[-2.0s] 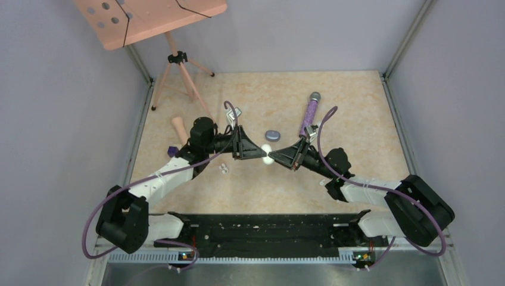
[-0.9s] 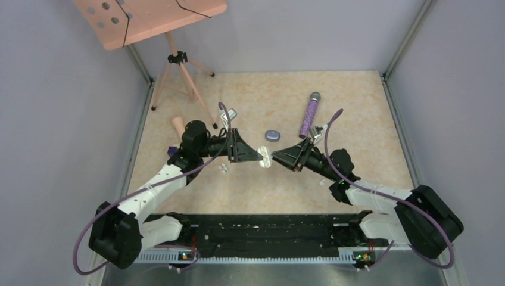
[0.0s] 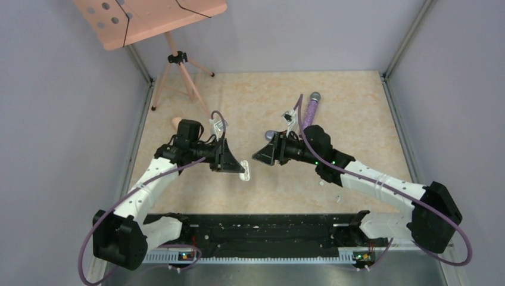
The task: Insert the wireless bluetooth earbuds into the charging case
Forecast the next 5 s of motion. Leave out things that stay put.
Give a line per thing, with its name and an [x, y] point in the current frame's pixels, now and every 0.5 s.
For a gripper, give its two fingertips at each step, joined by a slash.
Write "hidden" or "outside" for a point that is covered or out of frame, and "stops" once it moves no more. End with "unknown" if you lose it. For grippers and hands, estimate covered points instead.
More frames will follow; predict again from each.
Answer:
robot's right gripper: [253, 156]/[261, 154] [246, 167]/[252, 164] stops

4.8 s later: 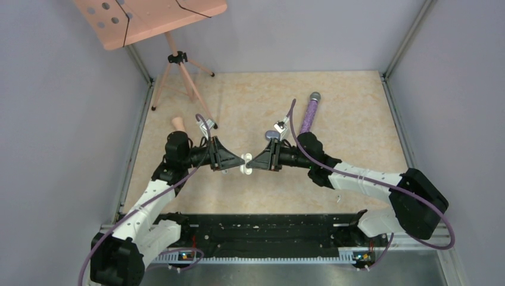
white charging case: [246, 164] [238, 161] [215, 156] [195, 153] [196, 153] [212, 159] [219, 163] stops
white earbud: [225, 171] [225, 171] [225, 171] [225, 171] hidden [253, 172] [254, 172] [254, 172] hidden hidden hidden
robot's left gripper: [243, 162]/[244, 161] [235, 160]/[236, 158] [200, 150]/[202, 147] [190, 153]/[192, 149] [189, 154]/[192, 150] [203, 157]/[205, 154] [216, 163]/[219, 161] stops
robot's right gripper: [247, 165]/[249, 165] [250, 162]/[258, 164] [238, 171]/[246, 170] [222, 168]/[230, 166] [225, 169]/[232, 167] [248, 174]/[253, 173] [260, 175]/[266, 173] [254, 170]/[259, 169] [254, 171]/[258, 171] [250, 173]/[254, 172] [250, 170]/[253, 170]

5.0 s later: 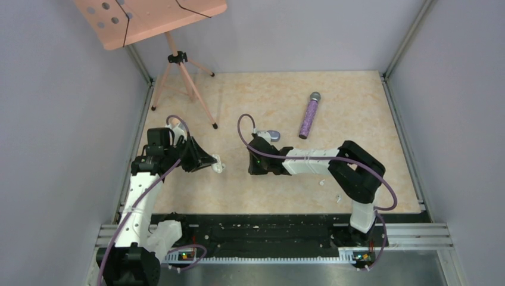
white charging case: [217, 164] [221, 163] [229, 162] [229, 160] stops
white earbud: hidden hidden [259, 152] [249, 155] [240, 158] [237, 154] [231, 154] [228, 153] stops
robot's left gripper: [212, 163]/[215, 161] [217, 164]/[219, 162] [225, 160]/[227, 160] [225, 156]/[227, 156] stops
robot's right gripper: [250, 170]/[253, 170] [252, 171]/[254, 171] [259, 154]/[261, 154] [248, 156]/[249, 155] [239, 159]/[241, 158] [235, 149]/[237, 148] [230, 153]/[232, 152] [229, 151]/[231, 150] [226, 150]/[227, 150] [226, 151]/[228, 150] [231, 151]/[233, 151]

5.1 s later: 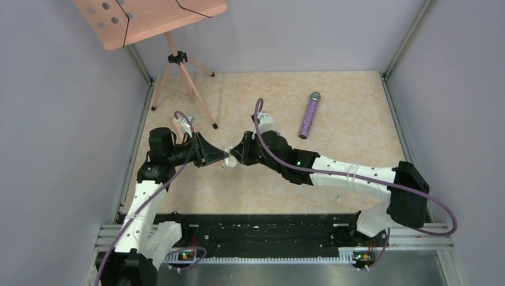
white charging case: [230, 157] [230, 157] [230, 157] [230, 161] [216, 158] [196, 152] stops
robot's left gripper: [227, 155]/[228, 154] [227, 155]/[228, 154] [227, 155]/[228, 153] [227, 157]/[229, 156] [221, 160]/[223, 158] [190, 153]/[193, 150] stops
robot's right gripper: [232, 151]/[234, 150] [231, 150]/[233, 149] [229, 150]/[234, 149] [229, 152]/[241, 150] [242, 149]/[253, 147] [230, 173]/[238, 171] [221, 170]/[227, 169] [221, 166]/[226, 165] [224, 164]/[226, 164] [245, 165]/[245, 164] [240, 158]/[245, 157]

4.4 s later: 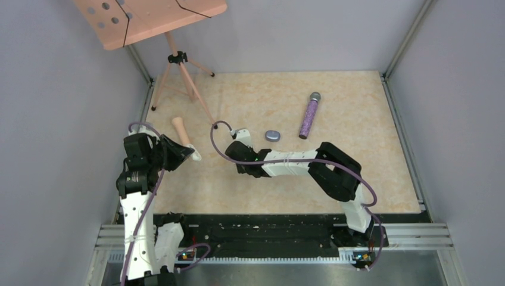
white charging case: [194, 152] [194, 152] [195, 152] [195, 152] [195, 152] [207, 155] [218, 156] stops
white earbud: hidden hidden hidden [234, 160] hidden [253, 162] [243, 156] [227, 150] [225, 154] [223, 156] hidden
robot's left gripper: [189, 153]/[192, 150] [190, 153]/[193, 150] [190, 153]/[193, 150] [190, 153]/[193, 150] [190, 153]/[193, 150] [201, 156]/[203, 153] [218, 155]/[220, 152] stops
robot's right gripper: [241, 164]/[242, 164] [241, 160]/[246, 159] [239, 158]/[243, 156] [236, 159]/[240, 158] [232, 160]/[234, 160] [248, 165]/[249, 164] [253, 150]/[253, 150] [230, 150]/[230, 150] [228, 155]/[228, 155] [224, 156]/[225, 156] [224, 157]/[225, 156]

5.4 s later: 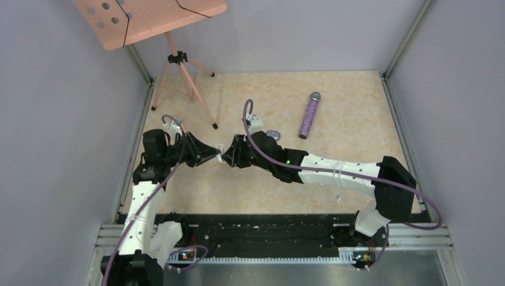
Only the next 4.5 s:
white charging case: [220, 153] [224, 153] [228, 151] [238, 153] [254, 150] [256, 152] [255, 153] [254, 153] hidden hidden
robot's left gripper: [218, 153]/[219, 151] [221, 153]/[222, 151] [227, 149]/[227, 148] [233, 152]/[234, 150] [254, 146]/[256, 144] [253, 151]/[255, 149] [249, 153]/[257, 145] [241, 150]/[255, 146] [259, 167]/[274, 167] [259, 167]/[275, 167]
robot's right gripper: [222, 156]/[228, 155] [248, 153]/[257, 154] [239, 151]/[242, 150] [257, 151]/[262, 154] [306, 147]/[315, 153] [306, 153]/[316, 159] [304, 154]/[314, 160] [320, 159]/[331, 166] [346, 165]/[358, 180] [342, 170]/[353, 182]

